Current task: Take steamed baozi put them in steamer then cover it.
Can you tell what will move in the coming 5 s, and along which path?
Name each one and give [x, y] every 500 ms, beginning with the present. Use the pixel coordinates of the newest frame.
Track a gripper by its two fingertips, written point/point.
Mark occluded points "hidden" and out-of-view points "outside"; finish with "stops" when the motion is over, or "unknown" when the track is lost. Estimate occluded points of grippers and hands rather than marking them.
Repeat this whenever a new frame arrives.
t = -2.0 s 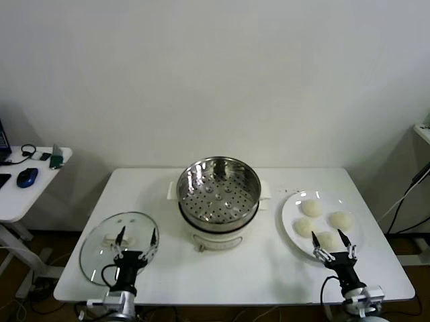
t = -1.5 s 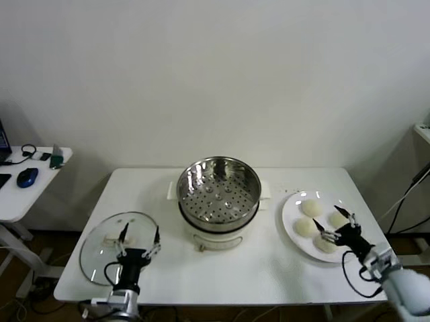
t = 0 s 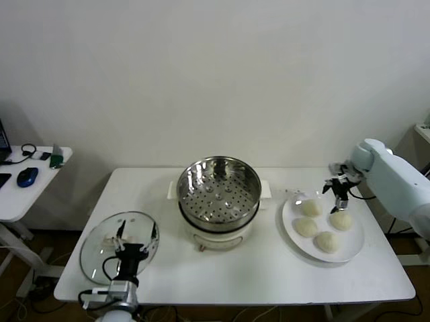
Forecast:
white baozi: [312, 208] [312, 208] [311, 208] [308, 206] [312, 194] [291, 155] [247, 146] [224, 166] [219, 181] stops
robot's left gripper: [125, 223]/[153, 224] [124, 224]/[152, 226] [123, 226]/[152, 227] [122, 226]/[151, 228] [120, 228]/[149, 229] [119, 230]/[148, 232] [119, 230]/[149, 232] [115, 232]/[145, 234] [113, 236]/[143, 237] stops
robot's right gripper: [324, 195]/[332, 215] [313, 199]/[321, 218] [310, 201]/[318, 219] [308, 201]/[315, 217] [309, 188]/[317, 203] [283, 151]/[296, 164] [237, 147]/[255, 154] [215, 167]/[235, 170] [211, 183]/[230, 183] [209, 183]/[233, 183] [225, 165]/[249, 171]

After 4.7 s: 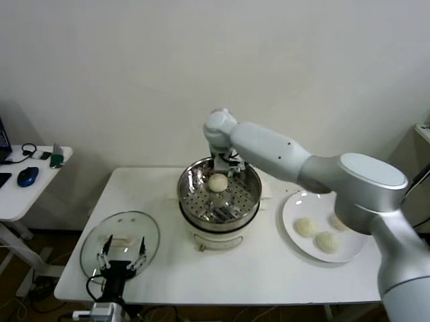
white baozi: [306, 227] [306, 227] [306, 227] [306, 227] [306, 227] [305, 226] [304, 225] [299, 193] [265, 159] [222, 162] [202, 183]
robot's left gripper: [112, 237]/[142, 239] [117, 238]/[146, 240] [118, 237]/[148, 240] [117, 238]/[147, 240] [116, 238]/[146, 240] [115, 239]/[145, 241] [116, 239]/[146, 241] [120, 239]/[150, 241] [125, 235]/[154, 237] [124, 234]/[154, 238] [120, 234]/[150, 238]
robot's right gripper: [212, 178]/[236, 179] [240, 158]/[263, 170] [296, 177]/[306, 200] [310, 204]/[317, 226] [307, 214]/[314, 236] [306, 220]/[312, 238] [306, 219]/[311, 235] [304, 187]/[308, 203] [267, 149]/[268, 165] [221, 155]/[223, 172] [204, 181]/[207, 197]

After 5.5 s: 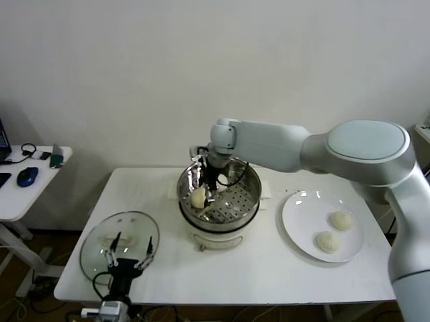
white baozi: [327, 241] [327, 241] [327, 241] [327, 241] [327, 241] [327, 241] [326, 241] [321, 218] [296, 188] [259, 172] [229, 190]
robot's right gripper: [202, 187]/[207, 208] [211, 179]/[218, 200] [263, 173]/[273, 195] [314, 202]/[324, 225] [327, 227]/[338, 251] [325, 231]/[336, 254] [324, 235]/[333, 253] [319, 218]/[330, 235] [292, 172]/[309, 184] [249, 170]/[269, 175] [219, 192]/[240, 193]

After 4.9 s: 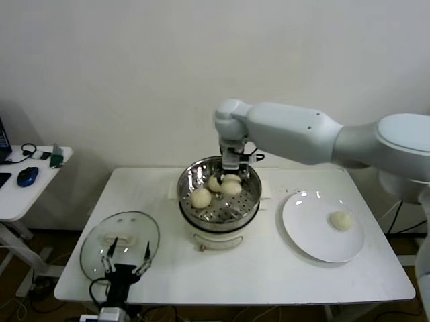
white baozi: [231, 186] [222, 206] stops
white baozi: [341, 220] [341, 220] [341, 220] [341, 220] [341, 220] [341, 220] [341, 220] [340, 219] [339, 217] [316, 189] [271, 161]
robot's left gripper: [117, 240]/[147, 243] [116, 238]/[146, 242] [115, 239]/[145, 242] [115, 240]/[145, 243] [117, 244]/[147, 247] [117, 246]/[147, 250] [118, 246]/[147, 250] [118, 248]/[148, 251] [118, 248]/[148, 251] [124, 244]/[153, 248] [134, 238]/[164, 244]
robot's right gripper: [223, 187]/[244, 189] [213, 207]/[235, 206] [212, 204]/[238, 204] [239, 169]/[263, 180] [306, 170]/[319, 191] [343, 198]/[352, 220] [345, 209]/[352, 230] [340, 212]/[347, 233] [338, 213]/[344, 229] [319, 184]/[321, 200] [270, 148]/[270, 164]

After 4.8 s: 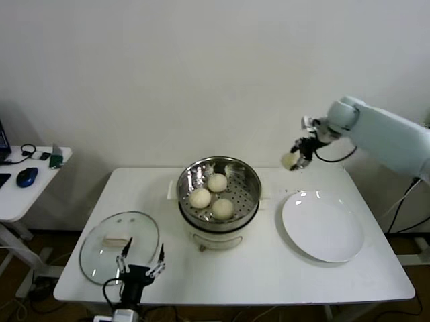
white baozi: [290, 161] [243, 160] [240, 173] [238, 187] [236, 192] stops
robot's left gripper: [132, 240]/[161, 245] [133, 240]/[163, 245] [132, 239]/[162, 245] [131, 237]/[161, 243] [130, 234]/[160, 240] [126, 230]/[155, 237] [123, 224]/[150, 234] [120, 220]/[135, 237] [125, 227]/[129, 246] [121, 227]/[121, 244] [119, 218]/[119, 235]
robot's right gripper: [291, 156]/[292, 172] [246, 156]/[246, 172] [239, 177]/[240, 193] [239, 180]/[241, 200] [242, 174]/[245, 195] [250, 155]/[249, 178] [276, 131]/[260, 149] [316, 141]/[292, 149] [349, 172]/[324, 173] [364, 195]/[338, 195] [367, 204]/[340, 204]

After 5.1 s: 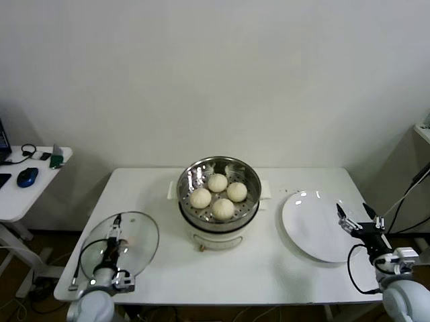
glass lid: [120, 248] [121, 248] [116, 246] [111, 234] [120, 215] [157, 197] [185, 186] [198, 188] [211, 189] [219, 190] [219, 190]
robot's left gripper: [119, 216]/[120, 233] [121, 222]/[122, 230] [121, 222]/[121, 224] [116, 212]/[116, 214] [107, 186]/[108, 188] [148, 166]/[149, 168] [196, 161]/[196, 163] [218, 161]/[219, 163] [221, 163]/[221, 165] stops
robot's right gripper: [367, 205]/[340, 205] [366, 207]/[339, 207] [368, 206]/[340, 206] [371, 203]/[343, 203] [367, 198]/[340, 200] [361, 193]/[334, 196] [365, 194]/[338, 197] [370, 197]/[342, 199] stops

